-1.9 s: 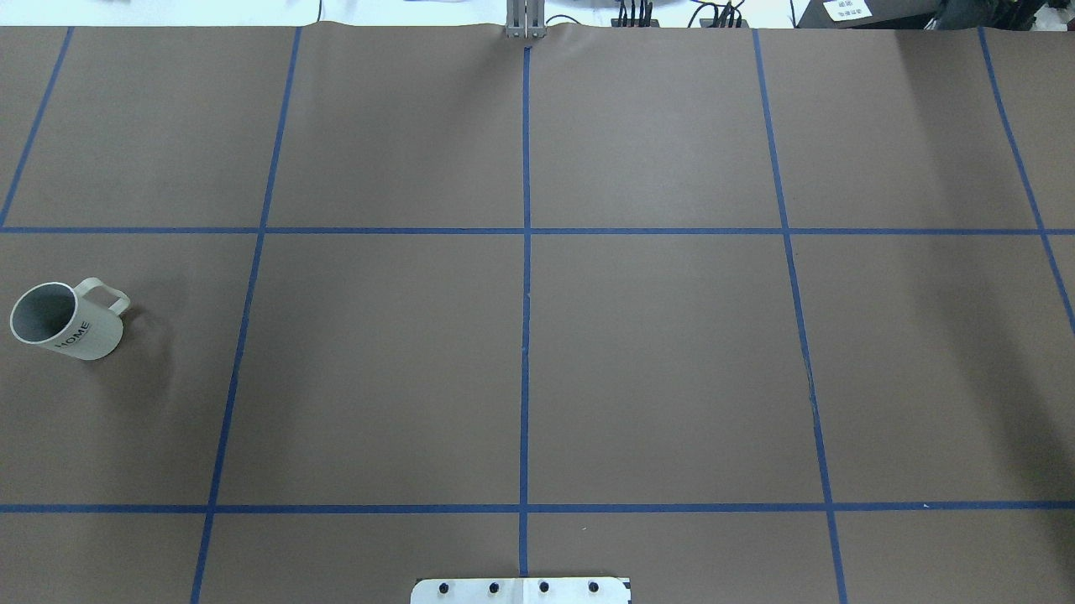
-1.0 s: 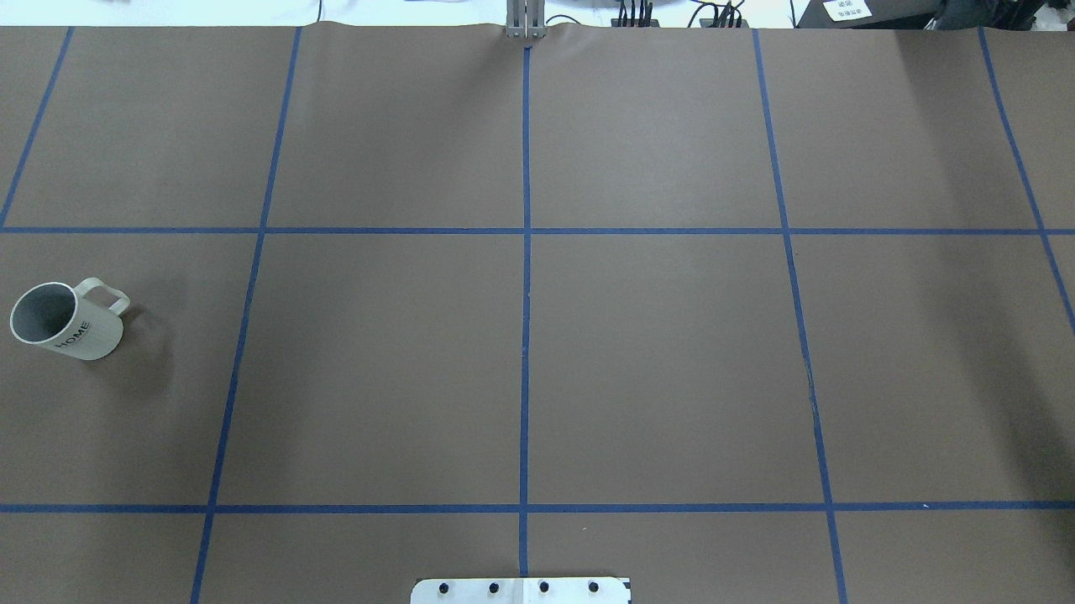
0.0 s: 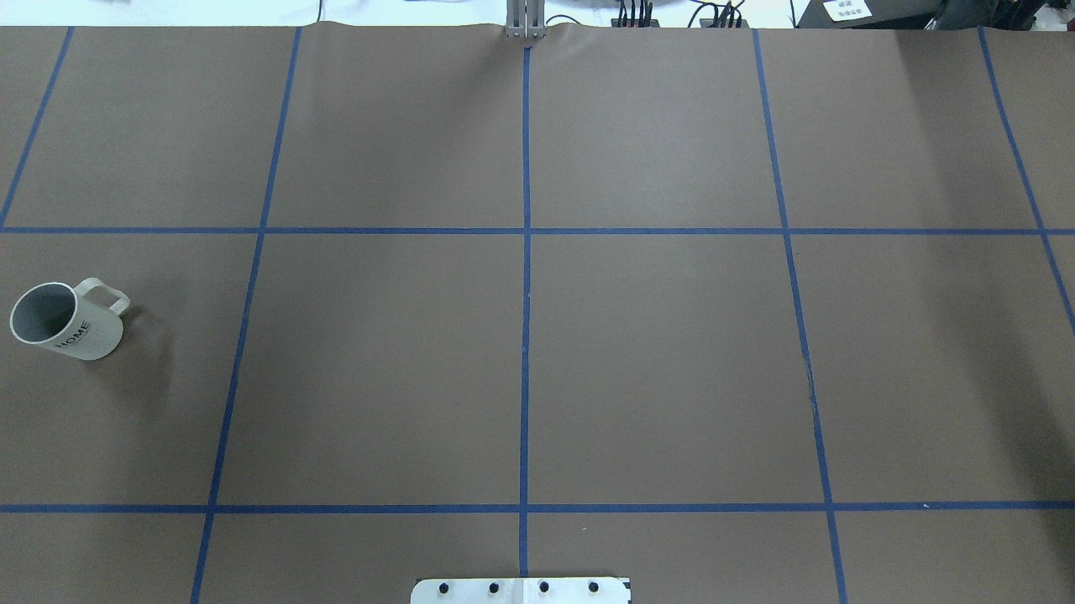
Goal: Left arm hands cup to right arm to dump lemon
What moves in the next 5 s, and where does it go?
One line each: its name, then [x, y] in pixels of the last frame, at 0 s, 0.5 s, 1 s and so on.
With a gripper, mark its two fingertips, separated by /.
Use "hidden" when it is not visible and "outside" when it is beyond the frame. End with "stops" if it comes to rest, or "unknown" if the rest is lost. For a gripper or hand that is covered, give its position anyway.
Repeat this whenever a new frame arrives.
white HOME mug: [71, 320] [71, 320] [71, 320] [71, 320] [97, 306] [192, 230] [317, 196] [419, 170] [497, 172] [547, 198] [569, 225]
robot's left gripper: outside outside/[16, 279] outside/[42, 313] [4, 312]/[53, 319] [66, 304]/[71, 305] [154, 240]/[156, 240] [286, 202]/[288, 201] [387, 174]/[390, 173] [467, 176]/[469, 175] [518, 202]/[520, 200] [538, 231]/[540, 229]
robot's right gripper: outside outside [1073, 270]/outside [1057, 274]/outside [1030, 271]/outside [930, 230]/[984, 239] [767, 196]/[824, 207] [646, 210]/[707, 212] [580, 266]/[646, 254] [547, 282]/[617, 267] [549, 276]/[619, 263]

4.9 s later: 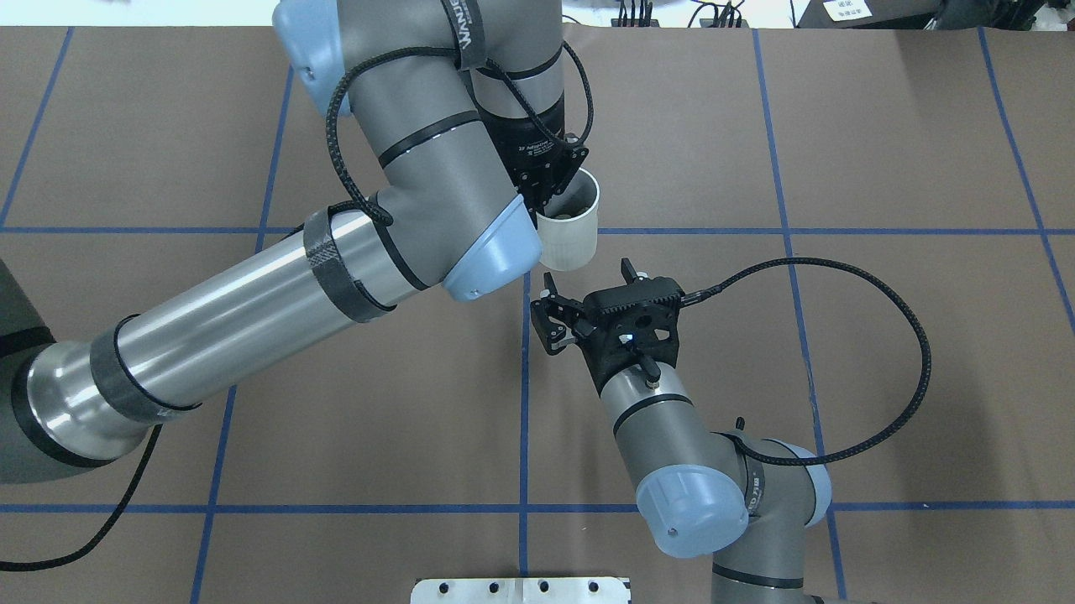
white HOME mug: [566, 220] [576, 238] [583, 248] [591, 258] [596, 261] [595, 260] [593, 259] [598, 245] [667, 206] [860, 203] hidden
small yellow-green lemon: hidden [572, 245] [578, 255] [586, 266] [590, 271] [592, 271] [593, 270] [600, 260] hidden hidden hidden
robot's left gripper: [534, 224]/[537, 223] [544, 245]/[547, 244] [549, 255]/[552, 254] [557, 268]/[559, 267] [561, 273]/[563, 272] [562, 274]/[565, 273] [551, 269]/[582, 254] [513, 214]/[587, 176] [468, 177]/[541, 138] [419, 168]/[492, 137] [411, 168]/[483, 137]
robot's right gripper: [549, 277]/[620, 263] [547, 275]/[618, 261] [547, 275]/[618, 261] [548, 276]/[618, 261] [550, 275]/[620, 260] [553, 272]/[617, 259] [556, 273]/[617, 260] [559, 267]/[621, 251] [632, 223]/[694, 212] [812, 212]/[874, 209] [990, 238]/[1035, 243]

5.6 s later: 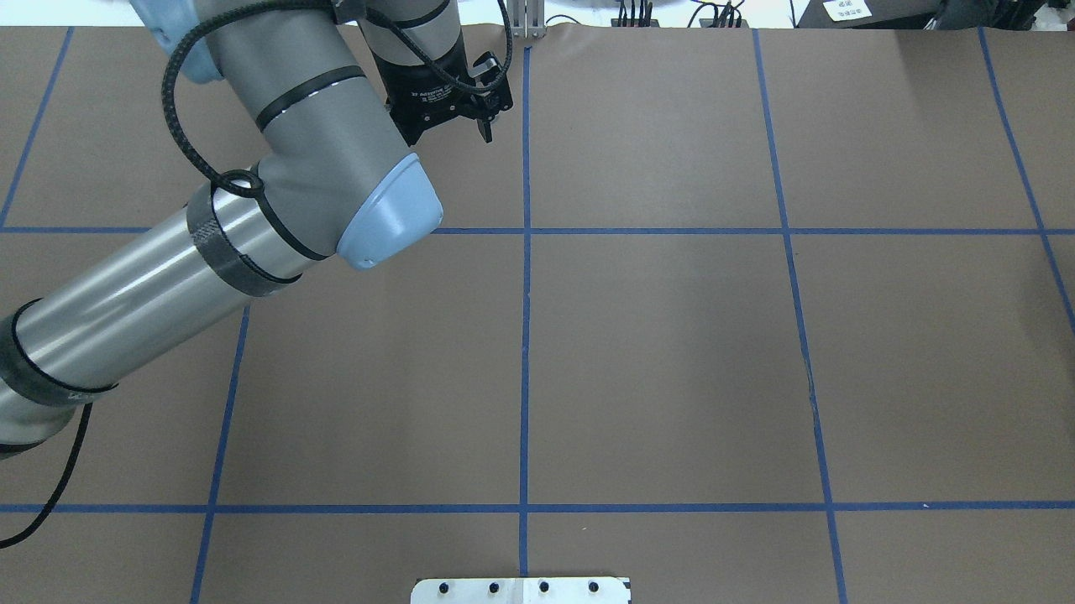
robot's left gripper: [412, 168]/[484, 138] [414, 166]/[487, 136] [414, 167]/[486, 136] [412, 164]/[485, 133] [405, 153]/[478, 121] [394, 143]/[469, 111] [383, 130]/[460, 96] [381, 126]/[458, 92] [385, 131]/[462, 97] [385, 133]/[462, 101] [376, 134]/[453, 109]
robot's right gripper: outside outside outside outside outside outside outside outside outside [1071, 173]/[1025, 219] [853, 133]/[863, 169]

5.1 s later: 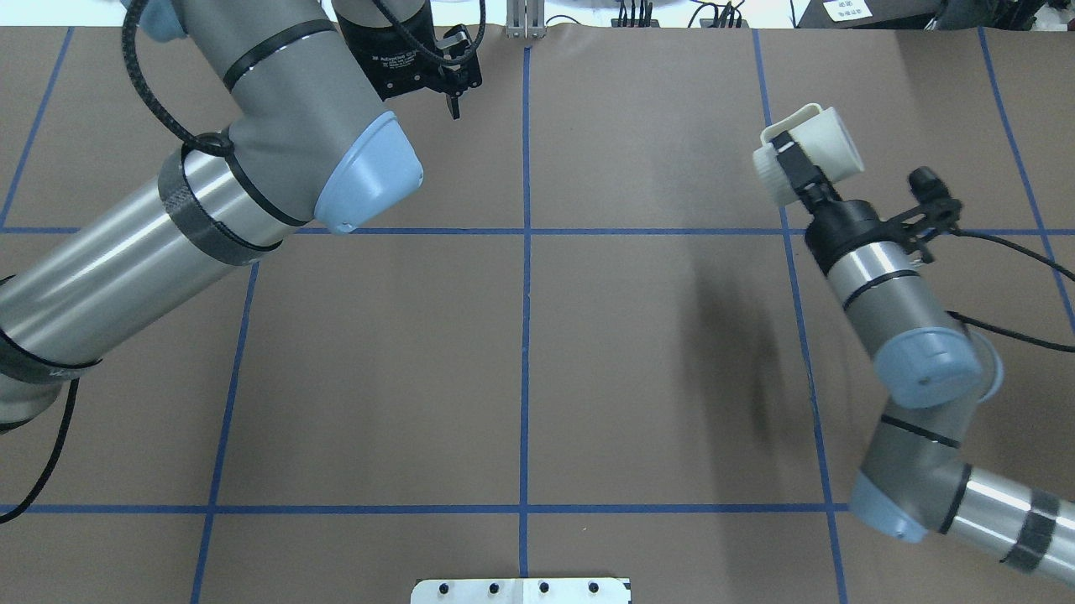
white HOME mug: [808, 153] [655, 198] [582, 225] [542, 238] [535, 244] [528, 249] stops
robot's left gripper: [375, 136]/[452, 114] [383, 143]/[460, 119] [416, 176]/[493, 152] [446, 218]/[522, 195] [458, 234]/[520, 216] [468, 249]/[519, 235] [476, 261]/[518, 250] [483, 261]/[513, 253] [482, 261]/[513, 253] [484, 266]/[514, 258] [488, 269]/[514, 262]
robot's right gripper: [777, 138]/[802, 169] [609, 199]/[661, 214] [539, 226]/[598, 233] [508, 240]/[568, 244] [502, 246]/[563, 249] stops

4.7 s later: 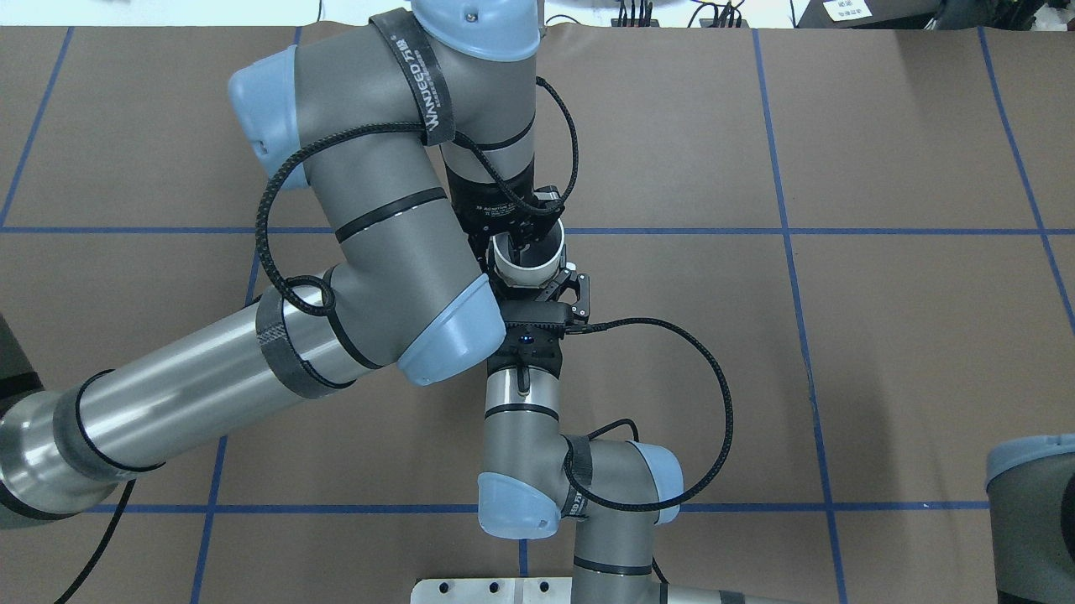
white HOME mug: [527, 253] [531, 255] [534, 257] [534, 240] [498, 203] [376, 202] [216, 239] [130, 264] [95, 279] [65, 293] [76, 304]
robot's left gripper: [486, 268]/[515, 260] [490, 268]/[512, 263] [501, 266]/[506, 265] [502, 252]/[506, 250] [481, 208]/[485, 206] [336, 209]/[340, 208] [170, 241]/[173, 241] [44, 263]/[47, 263] [9, 283]/[12, 284] [16, 287]/[19, 288] [30, 300]/[34, 300]
robot's right gripper: [497, 244]/[559, 246] [496, 246]/[558, 248] [493, 250]/[561, 253] [507, 264]/[576, 265] [528, 275]/[594, 276] [563, 233]/[626, 234] [636, 176]/[696, 173] [765, 161]/[826, 149] [874, 168]/[938, 152] stops

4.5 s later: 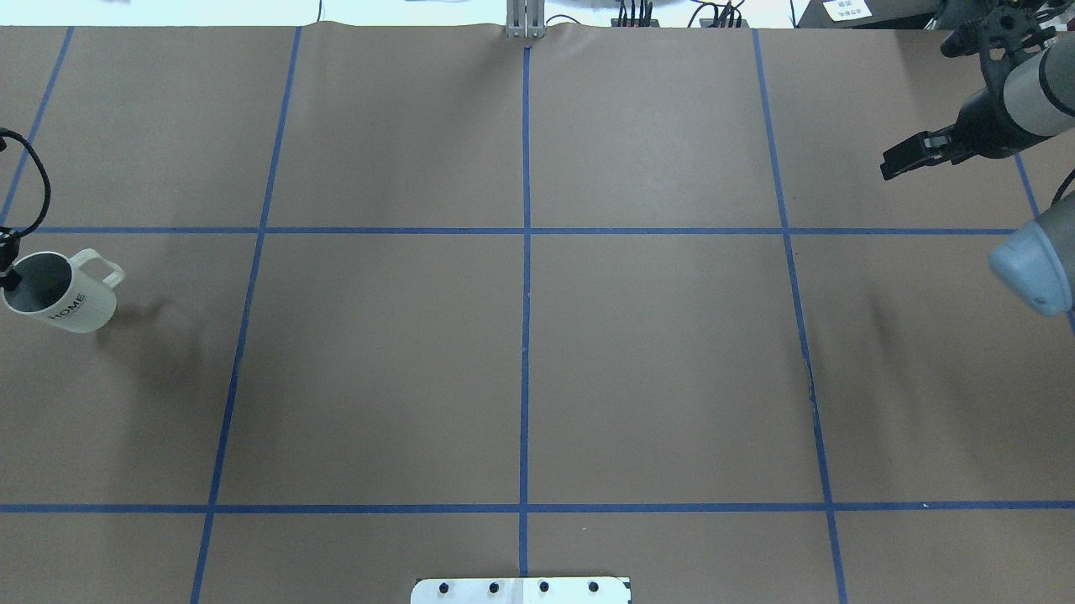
white HOME mug: [64, 292] [75, 303] [80, 312] stops
robot's left gripper: [15, 287]/[18, 287] [30, 299]/[32, 299] [33, 297]/[50, 299] outside outside outside outside outside outside outside outside
robot's right gripper: [886, 172]/[949, 156] [879, 172]/[942, 157] [877, 174]/[940, 159] [931, 159]/[995, 149] [1053, 160]/outside outside outside stops

